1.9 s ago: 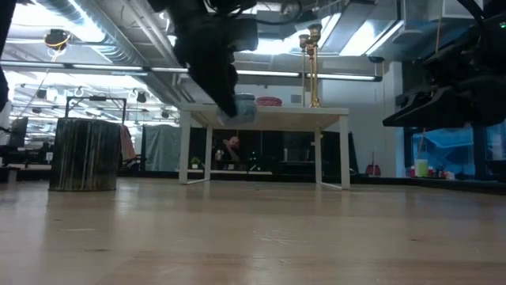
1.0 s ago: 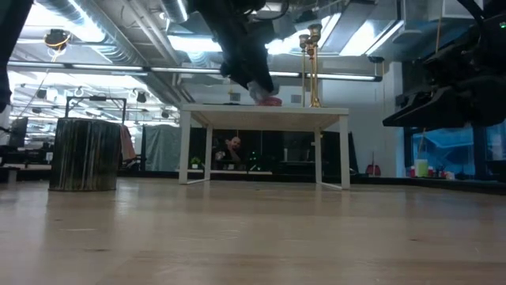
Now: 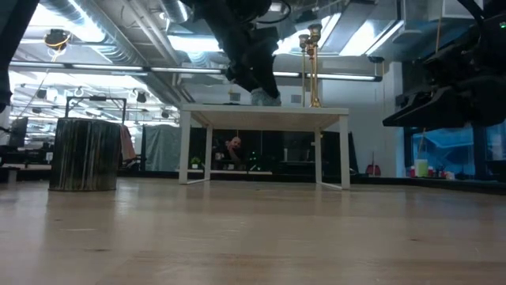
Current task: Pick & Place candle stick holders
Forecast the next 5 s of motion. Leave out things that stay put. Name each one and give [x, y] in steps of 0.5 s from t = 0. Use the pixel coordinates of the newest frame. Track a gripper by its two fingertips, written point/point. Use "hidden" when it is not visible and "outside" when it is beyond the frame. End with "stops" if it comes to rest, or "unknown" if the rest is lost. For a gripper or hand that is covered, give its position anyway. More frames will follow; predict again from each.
robot's left gripper: [264, 99]/[276, 97] [272, 70]/[282, 67] [243, 86]/[250, 85] [252, 100]/[254, 100] [253, 104]/[253, 104] [246, 99]/[246, 99] [222, 73]/[222, 73] [195, 70]/[196, 69] [158, 91]/[167, 87] [125, 101]/[140, 98] [132, 100]/[147, 96]

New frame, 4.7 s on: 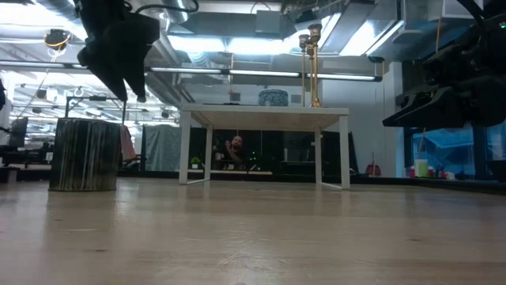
ribbed metal candle can with tag: [85, 154] [85, 154] [85, 154] [86, 154] [86, 154] [85, 154] [85, 154] [85, 154] [86, 154] [103, 150] [115, 131]
robot's left gripper: [126, 101]/[142, 98] [129, 102]/[142, 95] [106, 107]/[115, 94] [84, 136]/[91, 127] [101, 126]/[106, 106] [98, 135]/[102, 112] [98, 145]/[92, 125] [89, 169]/[77, 161] [87, 181]/[79, 181] [102, 173]/[100, 174] [115, 155]/[112, 152]

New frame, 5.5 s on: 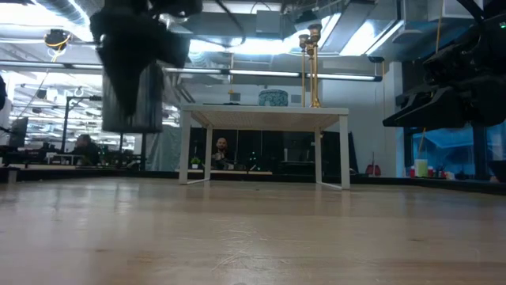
ribbed metal candle can with tag: [133, 97] [176, 54] [209, 68] [223, 89] [228, 94] stops
robot's left gripper: [134, 127]/[130, 118] [176, 81]/[180, 65] [208, 87]/[215, 78] [220, 106]/[229, 104] [224, 113]/[234, 109] [224, 113]/[235, 108] [211, 94]/[222, 91] [209, 62]/[220, 52] [242, 36]/[244, 24] [271, 60]/[274, 43] [271, 66]/[281, 53]
robot's right gripper: [397, 121]/[385, 122] [397, 121]/[385, 122] [397, 121]/[385, 122] [397, 121]/[385, 122] [397, 121]/[385, 122] [397, 121]/[385, 122] [397, 121]/[385, 122] [397, 121]/[385, 122] [397, 121]/[385, 122] [396, 119]/[384, 119] [389, 50]/[377, 66]

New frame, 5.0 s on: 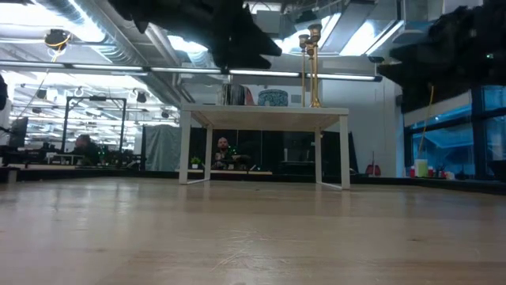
ribbed metal candle can with tag: hidden hidden hidden hidden hidden hidden [383, 145] [372, 145] [296, 145] [231, 146] [236, 148]
robot's left gripper: [271, 66]/[281, 53] [268, 72]/[279, 59] [268, 75]/[281, 52] [269, 52]/[280, 18] [242, 90]/[248, 52] [195, 170]/[178, 130] [150, 194]/[103, 131] [184, 158]/[125, 87] [183, 155]/[120, 78] [201, 150]/[165, 89] [242, 123]/[211, 45]
robot's right gripper: [389, 50]/[377, 66] [439, 52]/[415, 75] outside outside outside outside [359, 62]/[332, 103] outside outside/[398, 136] [284, 32]/[240, 61] [295, 44]/[247, 73]

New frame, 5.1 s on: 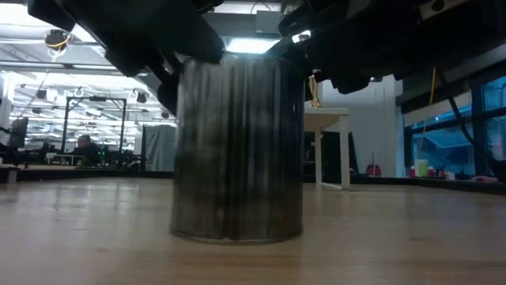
ribbed metal candle can with tag: [239, 148] [246, 148] [247, 148] [240, 121] [231, 77] [222, 39] [219, 35] [221, 59] [225, 73] [232, 86] [232, 86]
robot's left gripper: [247, 122]/[217, 53] [280, 126]/[249, 109] [279, 139]/[256, 117] [265, 134]/[244, 118] [246, 89]/[247, 68] [230, 44]/[236, 16] [221, 34]/[233, 10] [222, 61]/[236, 47] [222, 72]/[240, 63] [231, 89]/[249, 84] [230, 87]/[249, 81]
robot's right gripper: [295, 44]/[247, 73] [274, 62]/[238, 84] outside/[270, 36] outside [439, 36]/[396, 54] [406, 83]/[382, 90] [379, 110]/[375, 114] [401, 103]/[388, 106] [405, 103]/[389, 107] [404, 105]/[389, 110] [405, 107]/[389, 111]

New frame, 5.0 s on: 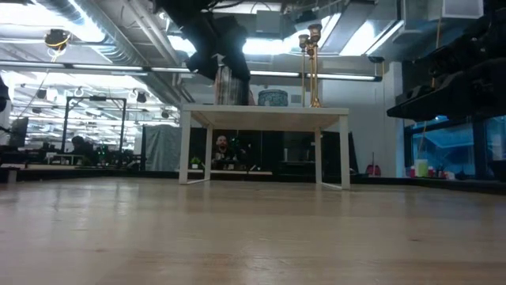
robot's left gripper: [230, 87]/[249, 81] [222, 58]/[240, 48] [193, 52]/[207, 49] [179, 53]/[187, 40] [163, 98]/[160, 80] [163, 83]/[148, 72] [151, 96]/[129, 84] [147, 108]/[129, 96] [146, 112]/[131, 93] stops

